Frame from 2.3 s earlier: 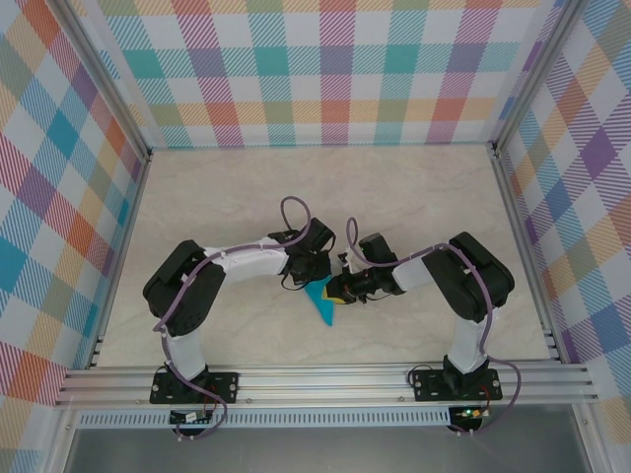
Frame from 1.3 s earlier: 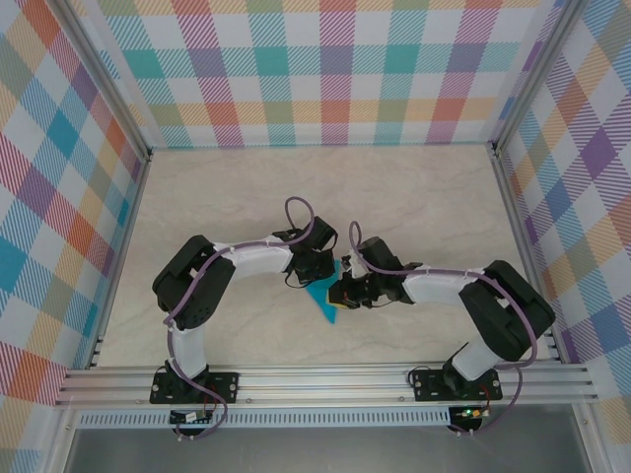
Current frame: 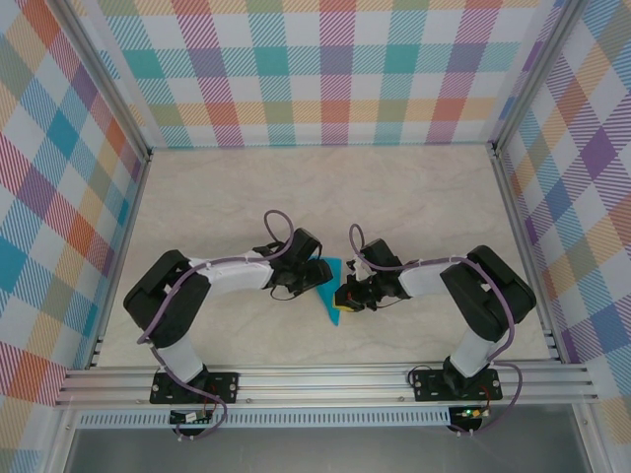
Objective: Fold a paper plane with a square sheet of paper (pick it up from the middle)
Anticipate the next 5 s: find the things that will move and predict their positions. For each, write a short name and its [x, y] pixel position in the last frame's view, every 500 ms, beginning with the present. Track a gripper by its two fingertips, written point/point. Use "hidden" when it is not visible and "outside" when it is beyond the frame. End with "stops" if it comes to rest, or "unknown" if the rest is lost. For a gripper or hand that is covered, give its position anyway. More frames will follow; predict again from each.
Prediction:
blue folded paper: [327, 285] [329, 284] [330, 284] [331, 282] [331, 282] [330, 281] [330, 280] [332, 280] [336, 281] [339, 285] [340, 285]
robot's left gripper: [311, 285]/[327, 278] [324, 281]/[324, 281] [325, 280]/[325, 280] [325, 282]/[325, 282] [326, 282]/[326, 282] [326, 282]/[326, 282] [320, 282]/[328, 279] [304, 267]/[324, 259] [318, 271]/[323, 269] [338, 279]/[342, 278] [341, 281]/[345, 279]
robot's right gripper: [333, 306]/[334, 306] [334, 305]/[334, 306] [338, 296]/[346, 295] [330, 316]/[341, 307] [329, 310]/[340, 300] [333, 305]/[338, 300] [336, 302]/[336, 302] [338, 302]/[338, 302] [344, 303]/[344, 303] stops

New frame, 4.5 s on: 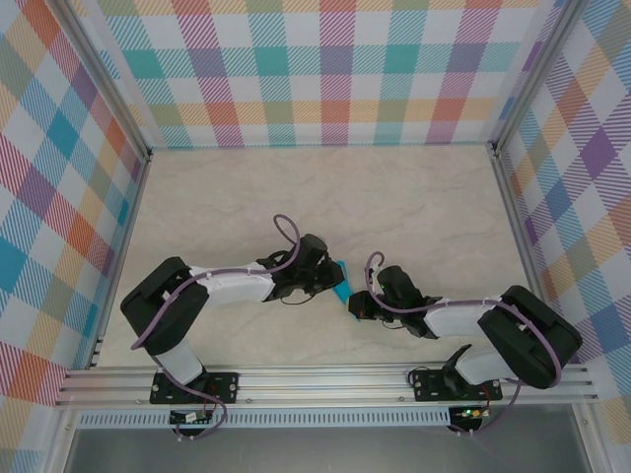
robot's right gripper: [348, 303]/[348, 303] [348, 305]/[348, 305] [347, 306]/[348, 306] [345, 299]/[354, 300] [351, 307]/[351, 307] [353, 316]/[353, 316] [351, 308]/[360, 309] [346, 311]/[347, 311] [347, 316]/[348, 317] [350, 325]/[352, 326] [351, 313]/[352, 314]

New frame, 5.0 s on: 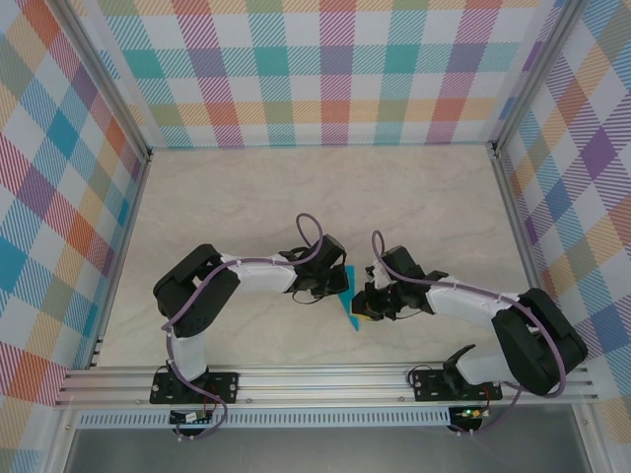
blue folded paper: [345, 292] [343, 291] [340, 291] [340, 290] [339, 290] [338, 290] [336, 289] [335, 288] [332, 289] stops
robot's left gripper: [342, 287]/[344, 286] [342, 286]/[346, 285] [335, 272]/[341, 271] [330, 281]/[338, 279] [333, 281]/[338, 281] [330, 275]/[335, 274] [321, 263]/[326, 262] [312, 242]/[319, 241] [294, 262]/[304, 260] [295, 270]/[306, 267] [293, 272]/[304, 269]
robot's right gripper: [350, 312]/[352, 313] [348, 313]/[349, 313] [345, 313]/[345, 313] [344, 314]/[344, 314] [344, 314]/[344, 314] [345, 315]/[345, 315] [344, 315]/[344, 315] [343, 314]/[343, 314] [347, 288]/[354, 289] [341, 302]/[352, 304] [337, 309]/[339, 309]

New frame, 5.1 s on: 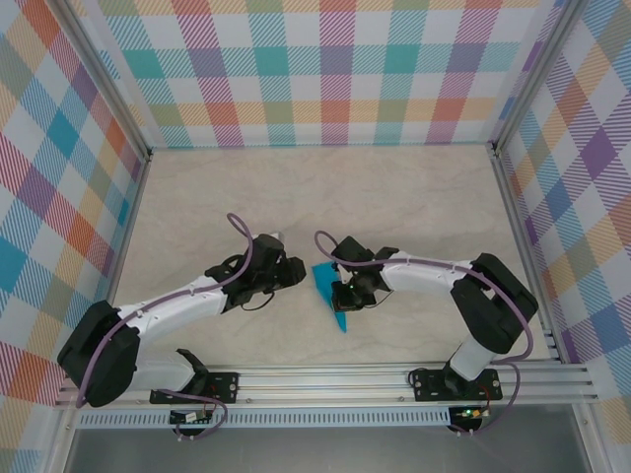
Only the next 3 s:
blue folded paper: [330, 290] [337, 262] [337, 253] stops
robot's left gripper: [291, 272]/[302, 269] [263, 272]/[275, 268] [251, 279]/[265, 274] [211, 268]/[245, 258] [170, 259]/[206, 245] [190, 245]/[224, 239] [192, 237]/[225, 231]
robot's right gripper: [337, 309]/[338, 309] [340, 268]/[341, 268] [335, 268]/[344, 267] [381, 217]/[421, 219] [434, 248]/[469, 254] [428, 233]/[463, 238] [418, 228]/[451, 229]

